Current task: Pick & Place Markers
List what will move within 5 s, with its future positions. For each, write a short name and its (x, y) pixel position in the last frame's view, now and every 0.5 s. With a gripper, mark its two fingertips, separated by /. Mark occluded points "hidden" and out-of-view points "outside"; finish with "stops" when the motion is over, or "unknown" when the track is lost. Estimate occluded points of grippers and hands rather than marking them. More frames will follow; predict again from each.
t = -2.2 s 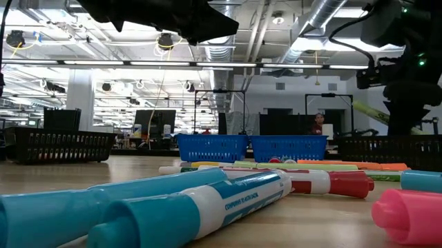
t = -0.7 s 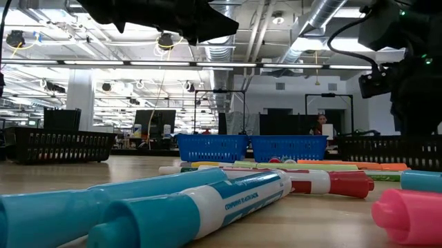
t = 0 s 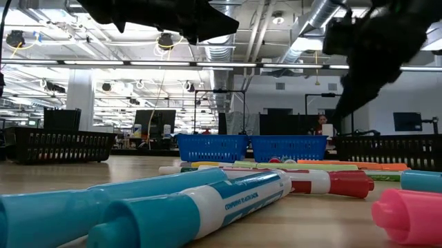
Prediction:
orange highlighter: (353, 166) (354, 166) (355, 145) (362, 123) (387, 144) (388, 157) (388, 162) stops
pink highlighter: (418, 218) (418, 218) (418, 218) (418, 218) (418, 218) (418, 218) (418, 218) (418, 218) (418, 218) (380, 226) hidden
robot's left gripper: (237, 28)/(238, 23) (237, 27)/(238, 23) (237, 27)/(238, 23) (237, 27)/(238, 23) (237, 27)/(238, 23) (237, 28)/(238, 23) (235, 35)/(236, 30) (232, 44)/(233, 40) (226, 59)/(227, 56) (215, 77)/(213, 74) (215, 77)/(213, 74)
robot's right gripper: (337, 114)/(334, 120) (338, 176)/(330, 173) (333, 171)/(331, 171) (356, 116)/(358, 116) (381, 152)/(383, 149) (355, 125)/(358, 125) (375, 115)/(366, 122) (422, 149)/(406, 160) outside (437, 195)/(434, 195) outside

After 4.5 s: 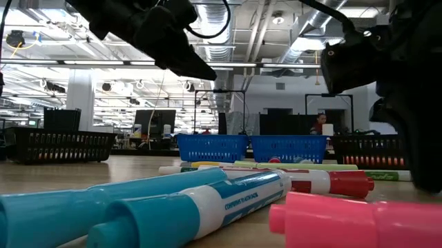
blue highlighter: hidden hidden (434, 191) (422, 154) (408, 120) (402, 139) (396, 158) (395, 162) stops
pink highlighter: (380, 226) hidden hidden hidden (359, 240) (359, 241) (359, 242) (347, 244) (340, 245) (321, 245) (299, 245)
robot's right gripper: (437, 195)/(434, 195) outside outside outside (379, 106)/(380, 107) (369, 121)/(370, 119) (357, 118)/(360, 115) (339, 17)/(330, 50) outside outside outside

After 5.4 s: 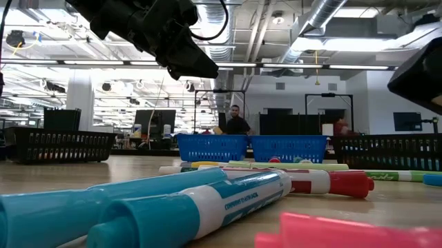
pink highlighter: (366, 240) (361, 169) (356, 97) (391, 79) (424, 109) (433, 123) (415, 91) (396, 116) hidden hidden hidden
blue Sharpie highlighter: (100, 205) (81, 189) (63, 174) (46, 164) (37, 160) stops
teal Expo marker: (197, 209) (171, 199) (146, 188) (135, 184) stops
red Expo marker: (291, 181) (287, 179) (283, 177) stops
robot's right gripper: outside outside (344, 133)/(340, 132) (390, 76)/(389, 74) outside outside (429, 96)/(428, 93) (392, 121)/(393, 120) (382, 134)/(386, 131) (367, 134)/(374, 132) (367, 135)/(370, 131)

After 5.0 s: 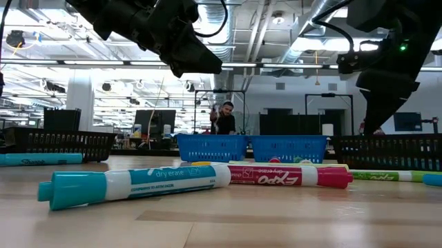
robot's left gripper: (220, 69)/(220, 64) (221, 67)/(221, 61) (222, 66)/(222, 60) (223, 64)/(223, 58) (223, 64)/(223, 58) (223, 63)/(223, 57) (224, 61)/(224, 55) (225, 60)/(225, 53) (229, 50)/(229, 43) (189, 70)/(182, 50) (163, 73)/(149, 32)
robot's right gripper: (367, 135)/(370, 131) (366, 134)/(370, 131) (360, 133)/(365, 131) (336, 124)/(343, 126) (310, 107)/(319, 115) (306, 111)/(312, 116) (297, 109)/(305, 114) (283, 103)/(291, 108) (268, 83)/(272, 89) (263, 91)/(266, 96) (243, 66)/(246, 75)

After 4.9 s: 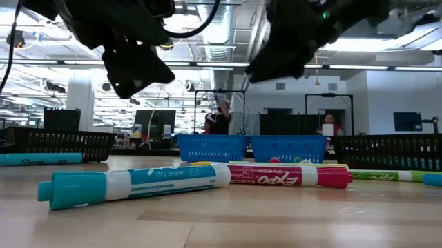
teal Expo marker: (135, 184) (135, 183) (150, 181) (167, 155) (164, 102) (184, 86) (200, 114) hidden hidden hidden hidden
red Expo marker: (281, 175) (281, 175) (281, 175) (280, 173) (281, 172) (281, 172) (281, 172) (281, 172) (281, 172) (276, 175) (257, 188)
thin green Expo marker: hidden hidden (231, 169) (233, 169) (237, 169) (238, 169) (238, 169) (238, 169) (238, 169) (238, 170) (223, 174)
yellow Sharpie highlighter: (289, 169) (289, 169) (289, 169) (289, 169) (289, 169) (290, 169) (290, 169) (290, 169) (290, 169) (292, 168) (293, 159)
robot's left gripper: (162, 73)/(151, 36) (172, 131)/(153, 110) (170, 191)/(155, 198) (169, 193)/(166, 195) (166, 74)/(166, 72) (188, 98)/(189, 98) (207, 118)/(207, 118) (206, 136)/(207, 138) (215, 126)/(216, 128) (224, 107)/(227, 108) (227, 98)/(230, 99)
robot's right gripper: (245, 74)/(249, 82) (241, 52)/(240, 56) (228, 30)/(228, 33) (227, 30)/(227, 32) (228, 25)/(228, 28) (236, 21)/(233, 27) (233, 51)/(235, 59) (238, 106)/(239, 106) (266, 147)/(266, 150) (286, 169)/(283, 168) (278, 177)/(276, 174)

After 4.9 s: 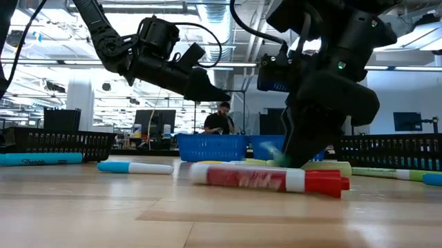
red Expo marker: (270, 179) (207, 226) (421, 245) (404, 244) (374, 244) (325, 244) hidden hidden hidden (166, 242) (190, 242)
thin green Expo marker: (238, 172) (162, 185) (168, 192) stops
yellow Sharpie highlighter: (296, 168) (284, 121) (322, 90) hidden hidden hidden hidden hidden hidden hidden hidden
robot's left gripper: (227, 98)/(230, 99) (228, 98)/(230, 99) (228, 98)/(231, 98) (228, 97)/(231, 98) (230, 97)/(232, 96) (236, 58)/(226, 45) (160, 24)/outside (143, 29)/outside (144, 29)/outside (148, 32)/outside (129, 23)/outside
robot's right gripper: (282, 178)/(280, 175) (268, 145)/(267, 145) (306, 108)/(306, 107) (374, 125)/(375, 124) (370, 132)/(373, 128) (314, 82)/(312, 90) (381, 109)/(323, 128) outside/(322, 213) outside/(425, 186) outside/(319, 216) (230, 180)/(199, 147)

